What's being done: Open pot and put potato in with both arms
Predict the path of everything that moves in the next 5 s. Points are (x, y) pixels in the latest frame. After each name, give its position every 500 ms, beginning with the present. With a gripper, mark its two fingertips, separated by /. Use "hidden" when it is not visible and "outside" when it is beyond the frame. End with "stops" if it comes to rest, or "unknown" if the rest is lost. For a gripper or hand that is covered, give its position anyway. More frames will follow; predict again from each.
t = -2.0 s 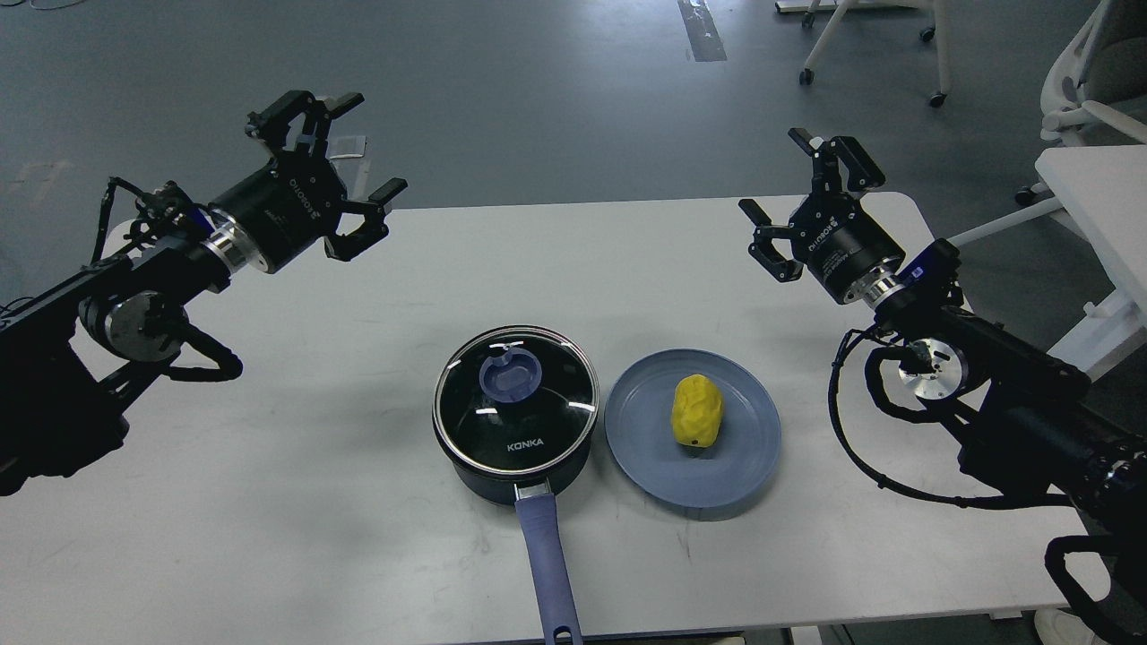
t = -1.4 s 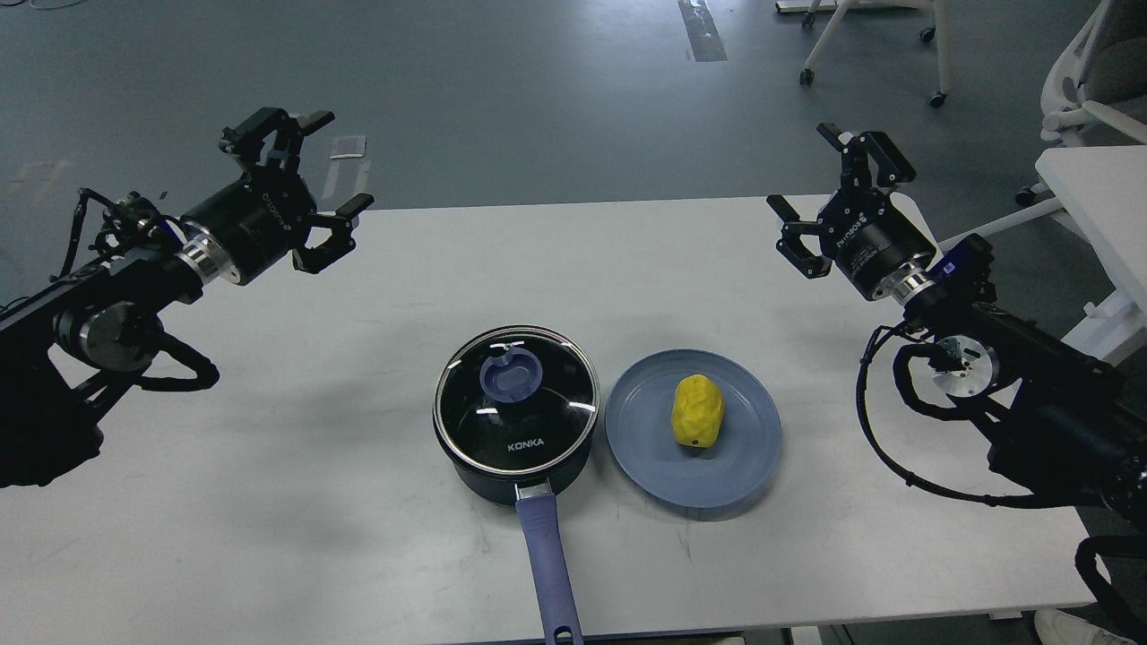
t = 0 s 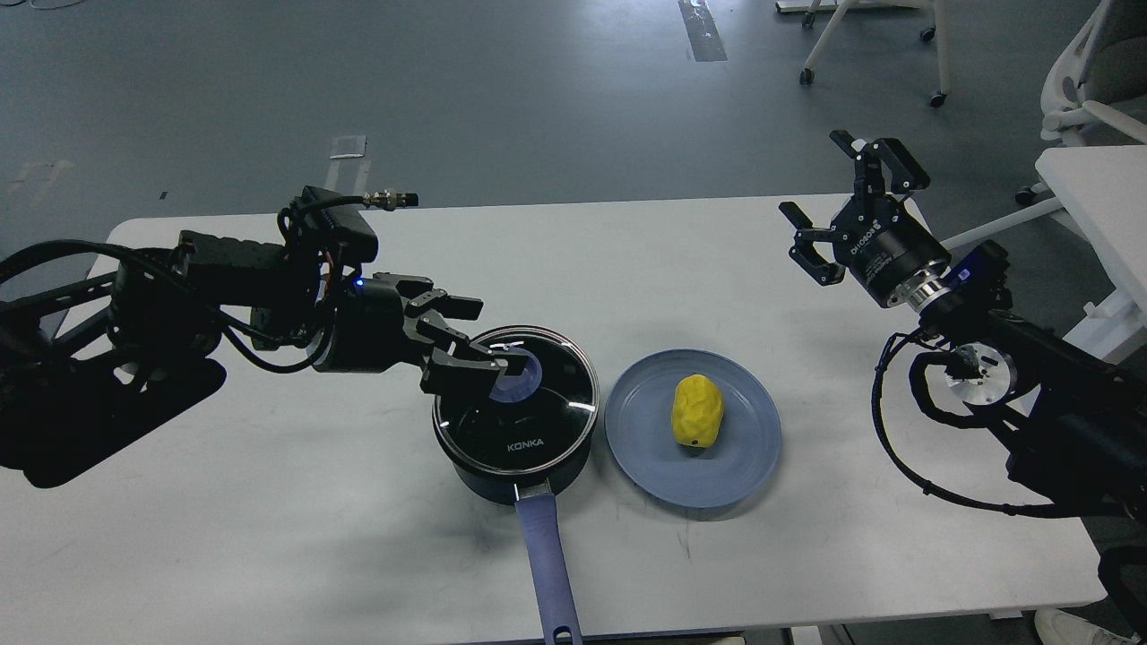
glass lid with blue knob: (516, 400) (516, 400) (516, 400) (516, 399) (507, 388) (318, 366) (206, 398) (201, 429) (215, 441) stops
robot's left gripper: (527, 358)/(486, 309) (525, 400)/(488, 346) (545, 398)/(508, 343) (538, 403)/(513, 363) (535, 377)/(525, 361) (334, 331)/(322, 315) (225, 376)/(208, 364) (219, 407)/(190, 395) (232, 419)/(174, 397) (242, 209)/(217, 250) (245, 93)/(294, 169)
robot's right gripper: (836, 137)/(787, 203) (834, 141)/(786, 206) (834, 142)/(786, 207) (837, 141)/(788, 206) (837, 140)/(789, 206) (841, 138)/(792, 203) (833, 147)/(786, 213) (831, 152)/(784, 218) (839, 150)/(792, 216) (858, 114)/(809, 186) (794, 137)/(782, 207)

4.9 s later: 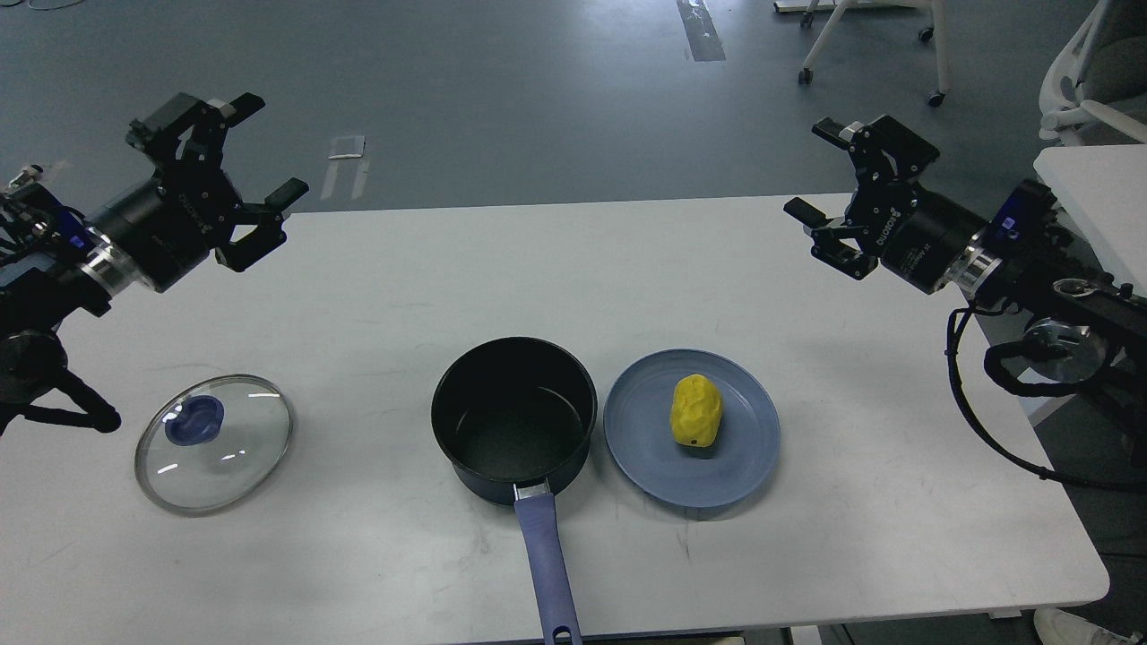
yellow potato: (697, 410) (697, 410) (697, 410) (697, 410) (697, 410) (697, 410) (697, 410) (693, 413) (680, 423) (690, 403) (632, 363)
robot's left gripper: (242, 93)/(288, 170) (252, 94)/(301, 170) (256, 94)/(304, 170) (241, 81)/(292, 158) (235, 75)/(288, 153) (232, 74)/(285, 152) (232, 79)/(285, 156) (230, 79)/(283, 157) (223, 77)/(276, 155) (219, 76)/(273, 154) (212, 74)/(266, 152)
robot's right gripper: (817, 129)/(790, 202) (700, 282)/(746, 282) (691, 381)/(738, 346) (686, 388)/(739, 358) (704, 401)/(757, 370) (673, 405)/(728, 381) (674, 411)/(729, 388) (667, 419)/(722, 399) (662, 426)/(692, 414) (669, 416)/(695, 405) (637, 356)/(666, 347)

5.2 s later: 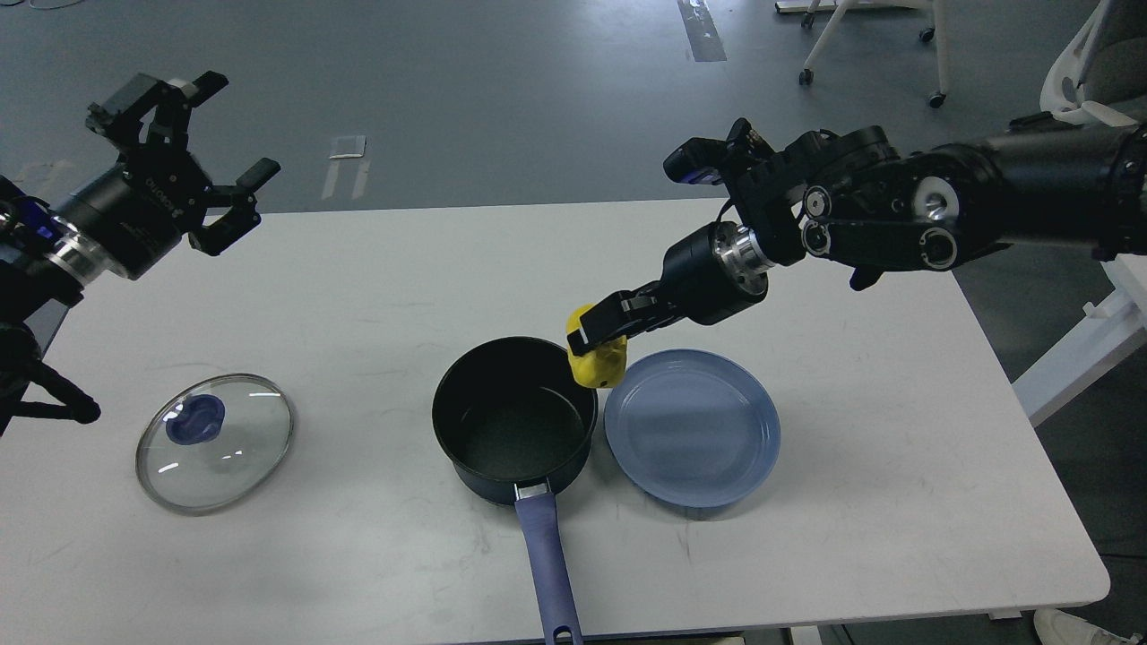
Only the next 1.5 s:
yellow potato: (597, 346) (530, 385) (524, 404) (527, 425)
robot's right gripper: (575, 345)/(605, 339) (512, 397)/(544, 390) (502, 384)/(558, 378) (511, 307)/(568, 314)

